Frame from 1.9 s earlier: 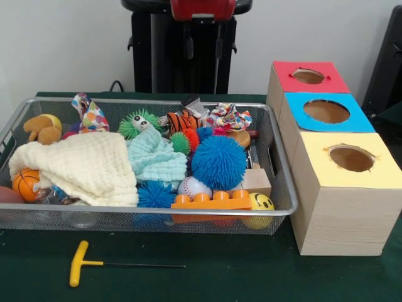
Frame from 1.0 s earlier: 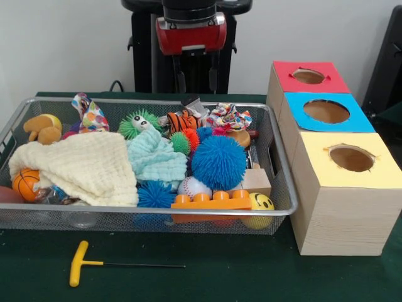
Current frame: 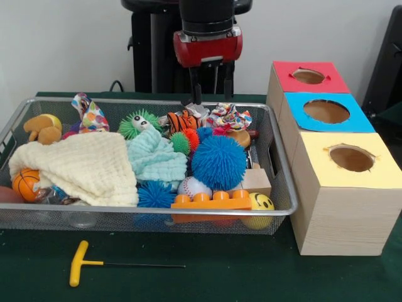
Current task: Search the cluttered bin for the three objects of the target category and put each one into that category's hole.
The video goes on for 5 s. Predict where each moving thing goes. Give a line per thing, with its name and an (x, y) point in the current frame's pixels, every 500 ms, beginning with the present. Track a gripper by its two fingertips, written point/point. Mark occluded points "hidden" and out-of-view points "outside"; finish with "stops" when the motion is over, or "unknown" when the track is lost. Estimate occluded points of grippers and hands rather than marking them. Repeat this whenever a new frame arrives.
gripper: (224, 98)/(202, 103) (248, 107)/(226, 112) (251, 107)/(230, 111) (232, 106)/(211, 109) (220, 106)/(200, 109) (219, 108)/(199, 111) (217, 105)/(198, 107) (217, 95)/(199, 97) (223, 95)/(205, 97) (231, 101)/(213, 103) (234, 105)/(216, 106)

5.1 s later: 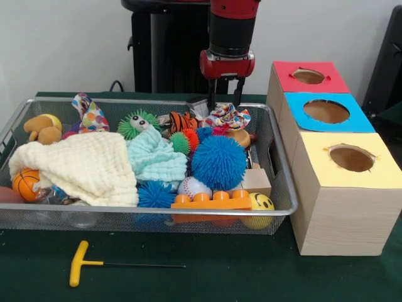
crumpled polka-dot wrapping paper: (226, 117) (226, 117) (226, 117) (225, 118) (224, 118) (226, 117) (226, 118) (240, 84) (280, 27) (309, 27) (331, 37)
gripper: (233, 105)/(216, 107) (234, 105)/(216, 107) (234, 106)/(216, 108) (235, 109)/(217, 111) (236, 116)/(218, 117) (230, 117)/(225, 117) (229, 119)/(229, 119) (245, 80)/(245, 80) (279, 29)/(279, 29) (304, 28)/(304, 28) (325, 39)/(325, 39)

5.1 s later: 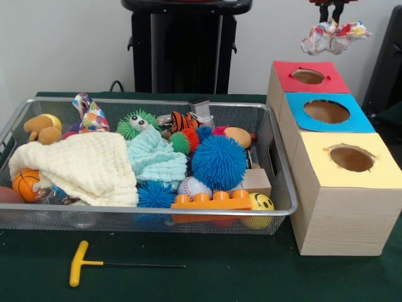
crumpled polka-dot wrapping paper: (334, 38) (341, 54) (364, 89) (388, 125) (389, 150) (373, 163) (356, 163) (349, 157) (353, 153) (359, 154) (361, 156)
gripper: (328, 42)/(328, 42) (335, 62)/(335, 62) (367, 102)/(367, 102) (392, 135)/(392, 135) (386, 154)/(386, 154) (365, 161)/(365, 161) (347, 164)/(347, 164) (343, 157)/(343, 157) (346, 153)/(346, 153) (351, 155)/(348, 155) (363, 158)/(343, 158)

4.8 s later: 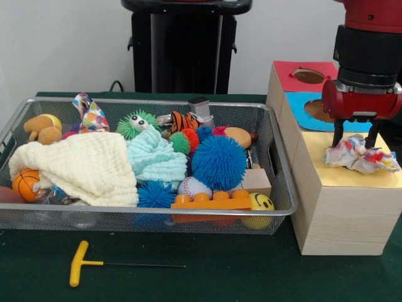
crumpled polka-dot wrapping paper: (361, 155) (361, 156) (361, 156) (362, 155) (362, 151) (369, 152) (381, 143) (387, 141) (382, 159) (381, 162) (381, 162)
gripper: (353, 156)/(348, 156) (363, 158)/(343, 158) (363, 157)/(343, 158) (363, 157)/(343, 157) (364, 153)/(343, 153) (358, 148)/(358, 148) (375, 135)/(375, 135) (389, 132)/(370, 132) (401, 129)/(374, 130) outside/(379, 128) outside/(383, 124)

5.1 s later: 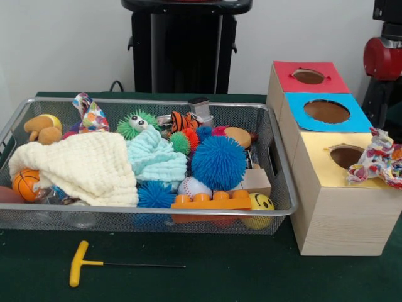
gripper: outside/(388, 125) (400, 137)/(400, 137) (394, 140)/(394, 140) (393, 142)/(393, 142) (382, 154)/(382, 154) (377, 157)/(377, 157) (349, 161)/(349, 161) (332, 158)/(332, 158) (328, 155)/(328, 155) (360, 128)/(360, 128) (390, 113)/(390, 113)

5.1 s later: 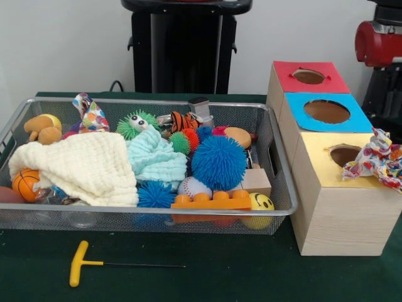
crumpled polka-dot wrapping paper: (379, 161) (379, 161) (379, 162) (378, 164) (377, 171) (374, 175) (369, 176) (370, 167) (376, 158) (371, 158) (364, 162)
gripper: (390, 113)/(390, 113) (397, 129)/(397, 129) (391, 145)/(391, 145) (384, 155)/(384, 155) (389, 173)/(389, 173) (381, 180)/(381, 180) (368, 185)/(368, 185) (373, 175)/(373, 175) (382, 166)/(382, 166) (372, 168)/(372, 168) (354, 172)/(354, 172)

